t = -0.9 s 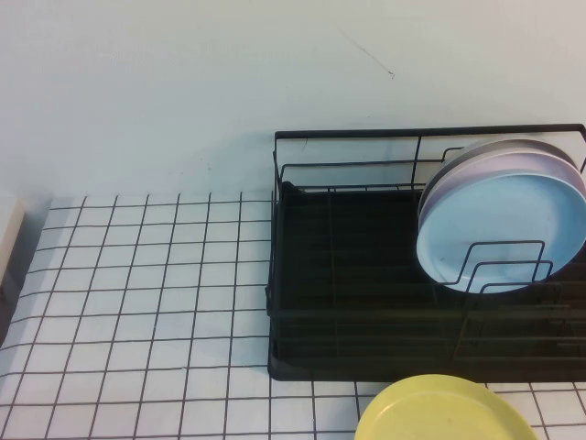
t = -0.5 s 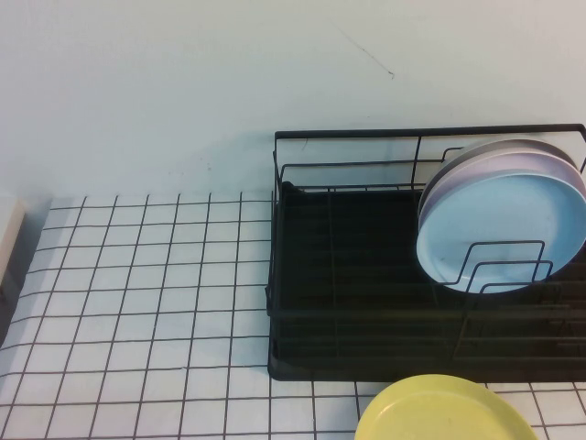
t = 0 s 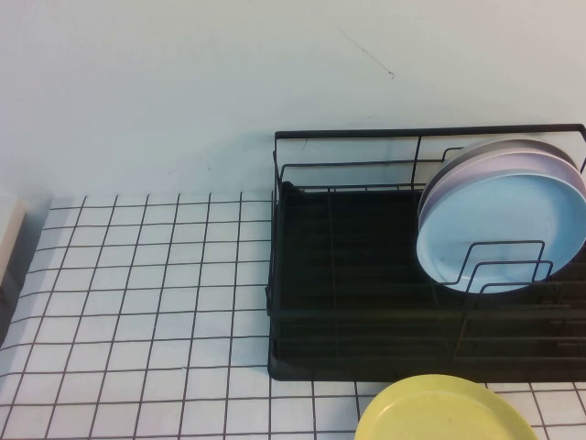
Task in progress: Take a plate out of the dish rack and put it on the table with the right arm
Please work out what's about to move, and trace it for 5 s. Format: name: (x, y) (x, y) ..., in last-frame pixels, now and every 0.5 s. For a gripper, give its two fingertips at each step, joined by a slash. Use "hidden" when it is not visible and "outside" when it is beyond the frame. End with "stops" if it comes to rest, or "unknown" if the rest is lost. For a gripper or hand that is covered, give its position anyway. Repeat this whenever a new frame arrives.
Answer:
light blue plate: (503, 231) (503, 231) (503, 231) (503, 231) (503, 231) (503, 231) (503, 231) (502, 225) (547, 194) (584, 198) (489, 423)
right gripper: outside outside outside outside outside (572, 212)/(578, 171) (543, 202)/(552, 161) (519, 194)/(525, 179) outside outside (553, 424)/(556, 434)

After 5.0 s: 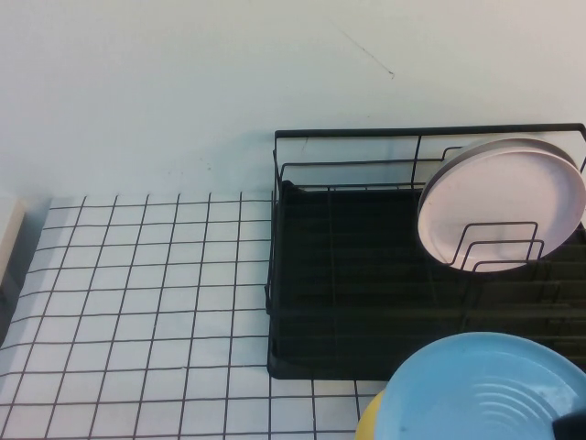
light blue plate: (489, 423) (487, 413) (474, 419) (459, 429) (448, 438) stops
right gripper: (553, 424)/(556, 434) (544, 410)/(547, 421) (523, 421)/(527, 431) (535, 410)/(542, 429) (566, 346)/(584, 371) outside outside outside outside outside outside

